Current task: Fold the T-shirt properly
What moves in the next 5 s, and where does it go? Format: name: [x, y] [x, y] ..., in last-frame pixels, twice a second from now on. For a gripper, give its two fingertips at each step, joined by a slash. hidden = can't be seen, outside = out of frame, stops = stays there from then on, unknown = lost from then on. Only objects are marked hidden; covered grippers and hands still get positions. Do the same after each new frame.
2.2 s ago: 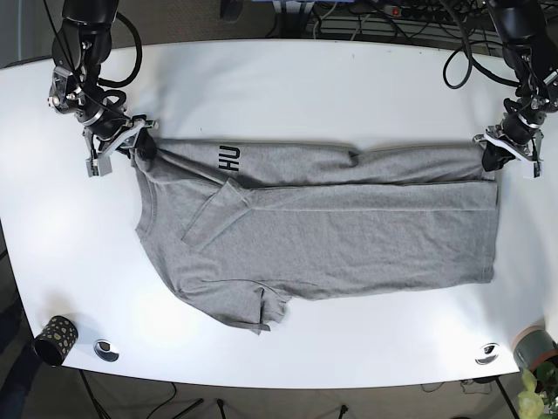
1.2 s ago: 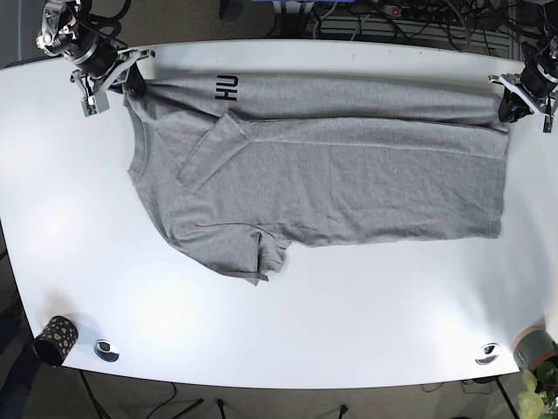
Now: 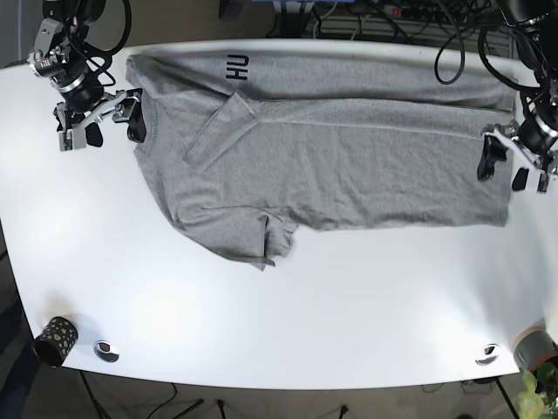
robot's left gripper: [515, 191]/[484, 181] [494, 226]/[464, 219] [498, 229]/[468, 226] [508, 226]/[478, 223] [524, 218]/[488, 217] [523, 219]/[487, 222] [515, 216]/[484, 221] [496, 224]/[495, 224] [499, 237]/[498, 237] [505, 222]/[504, 222] [513, 193]/[512, 193]
robot's right gripper: [137, 143]/[99, 146] [148, 199]/[113, 202] [165, 227]/[130, 230] [189, 226]/[155, 231] [204, 217]/[178, 223] [194, 217]/[192, 217] [199, 218]/[197, 218] [198, 218]/[196, 218] [190, 237]/[189, 238] [179, 225]/[177, 226] [186, 186]/[184, 187]

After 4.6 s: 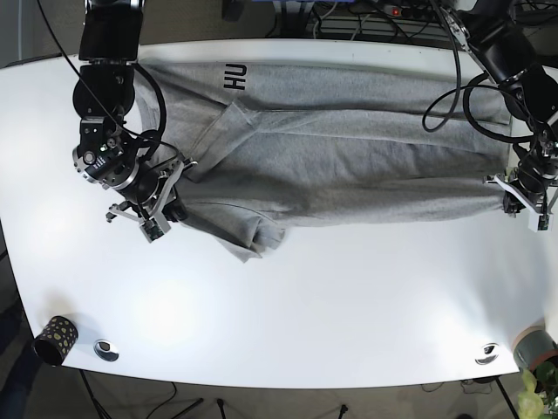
grey printed T-shirt: [316, 150] [316, 138] [318, 125] [319, 115] [319, 113] [319, 113] [319, 113] [319, 115] stops
robot's left gripper: [511, 215]/[509, 215] [512, 189]/[511, 189] [520, 170]/[518, 170] [516, 142]/[511, 141] [530, 170]/[491, 160] [493, 161]/[455, 145] [493, 141]/[456, 126] [488, 142]/[452, 129] [484, 144]/[449, 130] [483, 150]/[449, 132] [490, 172]/[455, 151]
robot's right gripper: [179, 216]/[177, 217] [180, 181]/[178, 182] [162, 151]/[160, 151] [172, 127]/[159, 133] [186, 141]/[139, 158] [238, 157]/[196, 183] [226, 179]/[212, 187] [219, 180]/[219, 180] [194, 146]/[194, 147] [187, 117]/[186, 117] [191, 117]/[157, 131]

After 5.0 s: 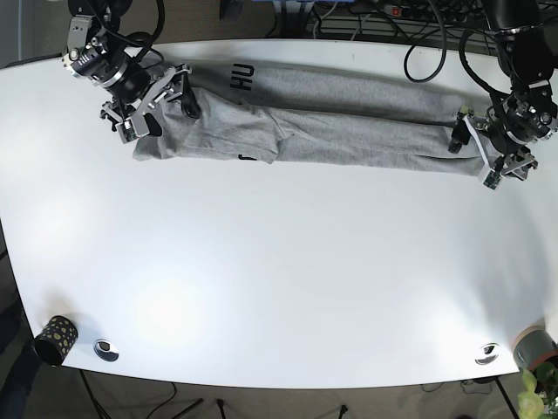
grey printed T-shirt: [319, 119] [319, 120] [319, 121] [319, 121] [305, 123] [287, 125] [277, 125] [274, 125] [271, 124] [259, 121] [248, 119]
robot's left gripper: [490, 172]/[455, 151] [517, 175]/[482, 166] [520, 136]/[491, 139] [504, 145]/[484, 147] [479, 165]/[477, 164] [377, 165]/[375, 163] [366, 148]/[354, 139] [348, 158]/[319, 129] [391, 179]/[360, 151] [347, 159]/[323, 132] [358, 182]/[334, 156]
robot's right gripper: [191, 117]/[157, 131] [237, 99]/[204, 117] [237, 99]/[206, 115] [236, 99]/[206, 115] [236, 100]/[206, 115] [235, 103]/[205, 119] [235, 103]/[205, 119] [235, 106]/[204, 122] [235, 110]/[204, 127] [234, 121]/[201, 140] [181, 149]/[149, 160]

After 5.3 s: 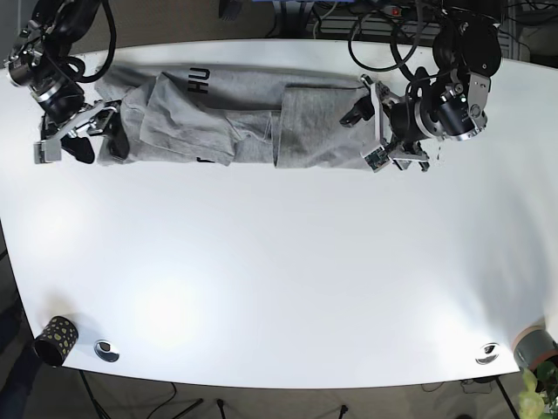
grey printed T-shirt: [241, 117] [237, 118] [235, 119] [239, 120] [239, 124] [233, 137] [217, 165] [234, 174] [260, 179] [283, 184] [292, 185]
robot's left gripper: [366, 153]/[347, 127] [360, 127]/[360, 127] [362, 130]/[362, 130] [368, 135]/[368, 135] [368, 135]/[368, 134] [344, 146]/[344, 145] [301, 153]/[301, 153] [326, 156]/[326, 156] [342, 165]/[342, 165] stops
robot's right gripper: [123, 157]/[93, 160] [93, 137]/[75, 129] [126, 124]/[108, 117] [140, 125]/[122, 119] [146, 120]/[140, 118] [136, 139]/[135, 139] [155, 174]/[154, 174] [180, 195]/[178, 196] [229, 200]/[227, 202] [274, 207]/[272, 209] [309, 190]/[280, 217]

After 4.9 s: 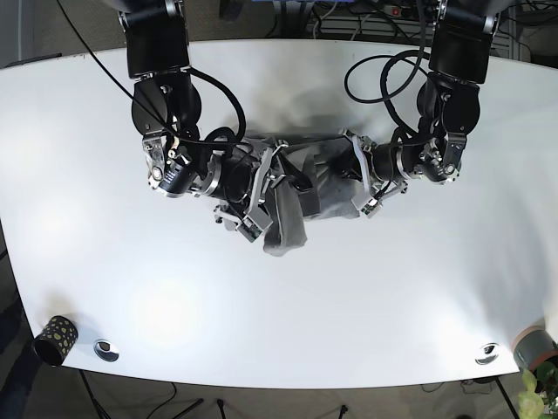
grey printed T-shirt: [290, 185] [296, 183] [298, 184] [298, 186] [296, 192] [295, 194] [293, 193] [294, 192] [297, 189] [310, 188] [346, 191]
robot's left gripper: [342, 166]/[342, 166] [360, 189]/[349, 182] [416, 219]/[403, 214] [479, 207]/[466, 200] [455, 192]/[442, 184] [379, 201]/[366, 190] [343, 195]/[332, 184] [368, 210]/[357, 199] [391, 240]/[379, 228] [374, 228]/[361, 217] [368, 232]/[354, 224]
robot's right gripper: [304, 190]/[284, 209] [314, 191]/[281, 225] [308, 163]/[276, 198] [329, 135]/[301, 172] [334, 168]/[313, 188] [273, 219]/[247, 237] [246, 220]/[235, 225] [243, 201]/[233, 206] [218, 215]/[207, 222] [232, 176]/[221, 184] [301, 127]/[292, 139]

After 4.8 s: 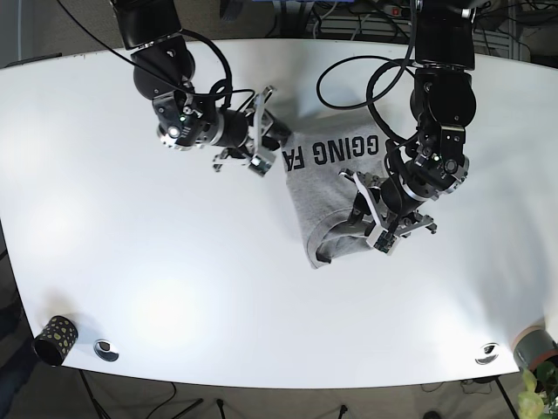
grey printed T-shirt: [343, 190] [350, 192] [350, 192] [357, 188] [364, 183] [408, 183] [500, 168] hidden hidden hidden hidden
robot's left gripper: [368, 236]/[354, 227] [359, 231]/[328, 217] [355, 210]/[321, 197] [374, 224]/[336, 207] [372, 207]/[334, 198] [407, 197]/[372, 190] [508, 179]/[476, 172] outside/[554, 141] outside/[556, 164] [535, 215]/[502, 206] [465, 204]/[428, 196]
robot's right gripper: [277, 141]/[267, 151] [289, 139]/[280, 150] [259, 162]/[248, 171] [258, 163]/[247, 172] [252, 166]/[242, 175] [245, 176]/[234, 185] [238, 180]/[227, 189] [240, 184]/[229, 194] [239, 185]/[228, 195] [220, 205]/[208, 216] [169, 202]/[156, 208]

